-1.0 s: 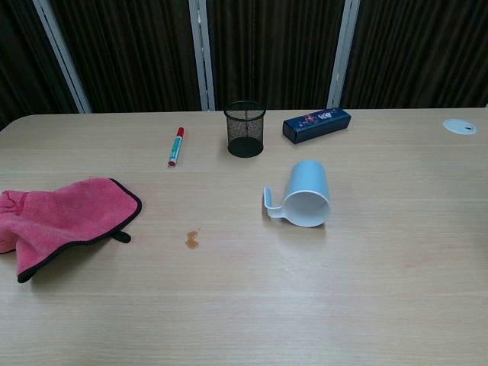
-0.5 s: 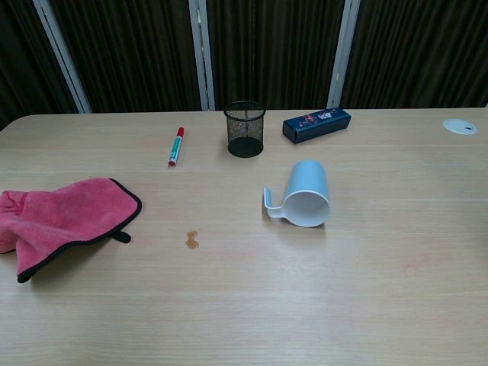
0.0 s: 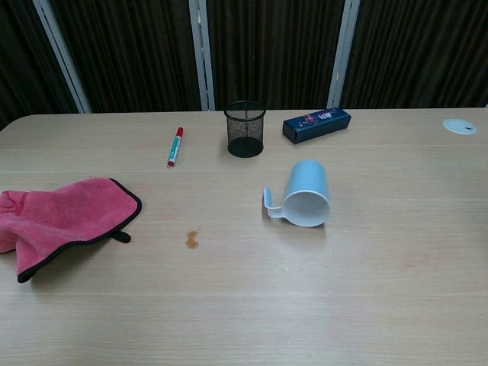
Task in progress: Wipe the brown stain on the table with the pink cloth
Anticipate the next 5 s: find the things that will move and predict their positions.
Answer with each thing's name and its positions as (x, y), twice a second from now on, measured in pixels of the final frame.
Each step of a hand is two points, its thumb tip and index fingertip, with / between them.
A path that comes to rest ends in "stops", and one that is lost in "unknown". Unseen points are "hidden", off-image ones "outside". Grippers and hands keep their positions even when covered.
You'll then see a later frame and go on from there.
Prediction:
pink cloth with black trim: (61, 220) (61, 220) (59, 222) (58, 223) (135, 185) (216, 193) (222, 225) (175, 221) (151, 210) (199, 241) (200, 248)
left robot hand: outside outside (10, 234)/(38, 180) (37, 235)/(47, 209) (116, 198)/(125, 169) (193, 210)/(204, 178) (201, 240)/(214, 212) (156, 231)/(169, 207) (133, 219)/(145, 196) (179, 252)/(193, 226) (178, 263)/(193, 236)

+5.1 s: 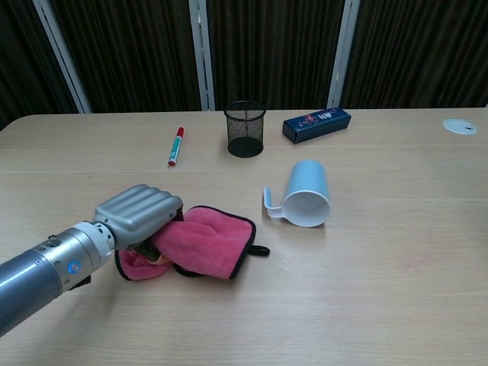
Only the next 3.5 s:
pink cloth with black trim: (191, 243) (126, 213) (188, 233) (216, 242) (179, 220) (85, 188) (75, 204) (74, 212)
left robot hand: (169, 260)/(183, 233) (109, 223)/(121, 199) (171, 245)/(184, 217) (193, 254)/(207, 225) (159, 230)/(172, 204) (70, 193)/(84, 155) (23, 174)/(42, 101) outside

